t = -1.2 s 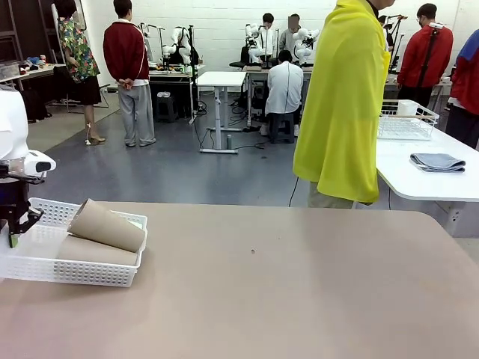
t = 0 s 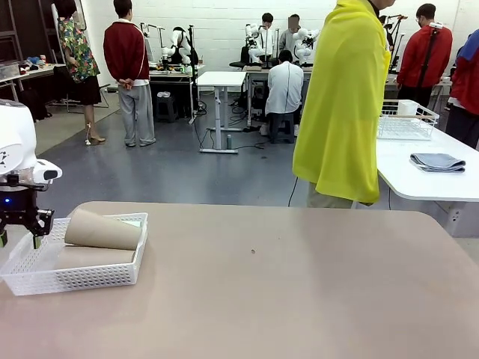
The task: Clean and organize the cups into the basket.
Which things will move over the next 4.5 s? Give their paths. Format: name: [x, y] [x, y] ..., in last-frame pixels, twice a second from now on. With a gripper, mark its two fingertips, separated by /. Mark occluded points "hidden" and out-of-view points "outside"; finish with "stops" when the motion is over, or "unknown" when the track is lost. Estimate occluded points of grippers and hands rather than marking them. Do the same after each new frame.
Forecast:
robot's left gripper: [34, 247]/[4, 246] [50, 217]/[7, 219] [112, 204]/[69, 199] [126, 220]/[83, 211] [126, 220]/[83, 210] [126, 220]/[83, 210] [126, 219]/[83, 210] [55, 174]/[31, 197] outside outside

